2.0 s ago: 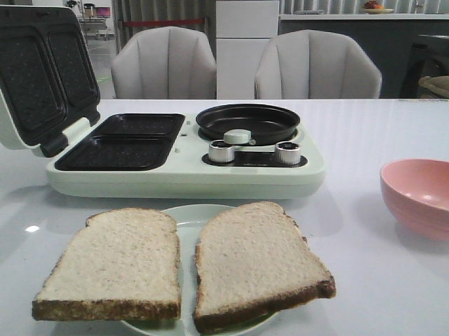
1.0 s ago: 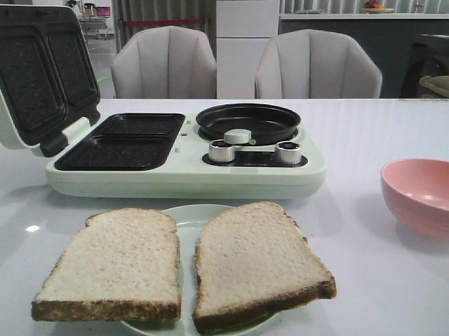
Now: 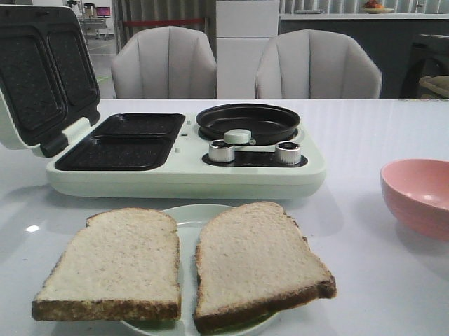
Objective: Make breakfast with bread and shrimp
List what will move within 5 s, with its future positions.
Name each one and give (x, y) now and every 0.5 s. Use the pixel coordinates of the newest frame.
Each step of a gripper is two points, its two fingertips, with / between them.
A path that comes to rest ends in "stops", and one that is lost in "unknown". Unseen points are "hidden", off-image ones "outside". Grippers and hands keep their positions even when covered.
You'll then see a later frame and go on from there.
square bread slice: (114, 266) (114, 266) (114, 266) (114, 266) (121, 259) (113, 181) (115, 88) (133, 67) (146, 89) (148, 111) (142, 118)
robot's left gripper: outside outside outside (57, 274)/outside (69, 288)/(64, 324) (42, 200)/(39, 223) (63, 34)/(63, 53) (92, 33)/(93, 46) (123, 77)/(124, 86) (120, 108)/(121, 118) (113, 88)/(118, 116)

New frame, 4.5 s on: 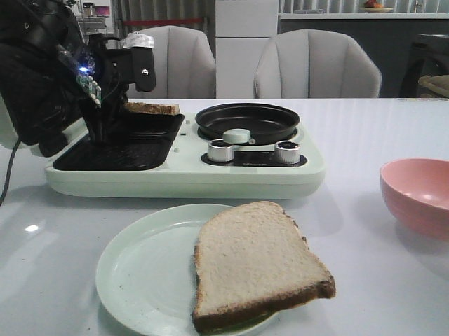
rounded bread slice: (257, 265) (257, 265) (257, 265) (257, 265) (257, 265) (257, 265) (257, 265) (255, 267) (234, 135) (160, 43) (146, 74)
robot's left gripper: (120, 108)/(121, 117) (114, 89)/(118, 116) (81, 14)/(96, 52) (5, 99)/(29, 140) outside outside outside outside outside stops
robot's right gripper: outside outside outside outside outside outside (321, 253)/(372, 275) (282, 276)/(310, 287) (276, 163)/(296, 176) (177, 24)/(196, 41) (112, 117)/(128, 128)

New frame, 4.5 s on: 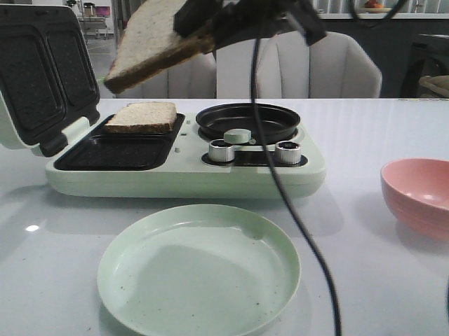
rounded bread slice: (159, 42) (146, 75) (133, 107) (120, 140) stops
mint sandwich maker lid: (44, 78) (44, 78) (44, 78) (44, 78) (44, 78) (44, 78) (44, 78) (44, 78) (44, 78) (60, 81) (90, 85)
robot's left gripper: outside outside outside outside outside outside outside outside outside outside (37, 42)/(44, 38)
robot's right gripper: (175, 26)/(194, 43) (112, 119)/(128, 130) (138, 99)/(170, 120) outside (423, 7)/outside outside stops

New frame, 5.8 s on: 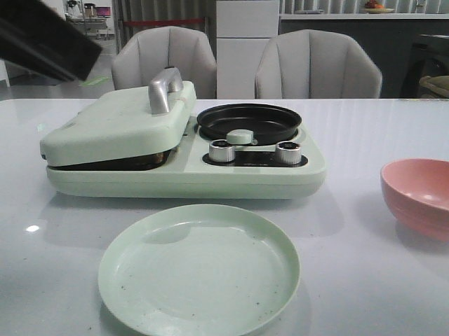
pink bowl: (425, 198) (425, 198) (423, 195) (420, 191) (417, 187) (386, 79) (314, 12) (275, 27) (256, 72) (297, 31) (367, 29)
orange shrimp: hidden hidden hidden hidden hidden (396, 111) hidden hidden (243, 110) hidden hidden
orange shrimp: hidden hidden hidden hidden hidden (422, 117) hidden hidden (260, 127) (263, 130) (265, 132)
robot's left gripper: (87, 106)/(96, 106) (14, 146)/(21, 149) (14, 145)/(21, 149) (14, 145)/(21, 149) (13, 147)/(20, 150) (11, 150)/(18, 154) (10, 153)/(17, 157) (13, 153)/(20, 156) (13, 153)/(20, 156) (13, 153)/(20, 156) (10, 159)/(17, 163)
robot's right gripper: outside outside outside outside outside (420, 53)/(434, 51) outside outside (264, 36)/(269, 23) outside outside

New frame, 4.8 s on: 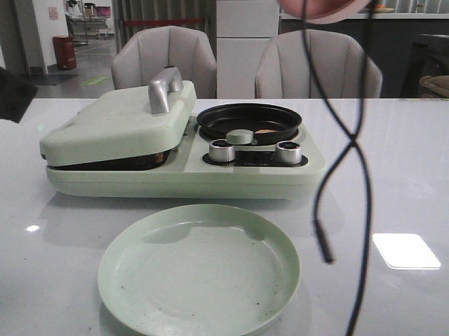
pink bowl: (323, 4) (445, 75) (435, 153) (431, 195) stops
robot's left gripper: (12, 155)/(19, 159) (6, 167)/(12, 171) (2, 173)/(8, 178) (2, 174)/(8, 178) (1, 174)/(7, 179) (1, 176)/(7, 180) (7, 165)/(13, 169) (12, 156)/(19, 159) outside outside outside

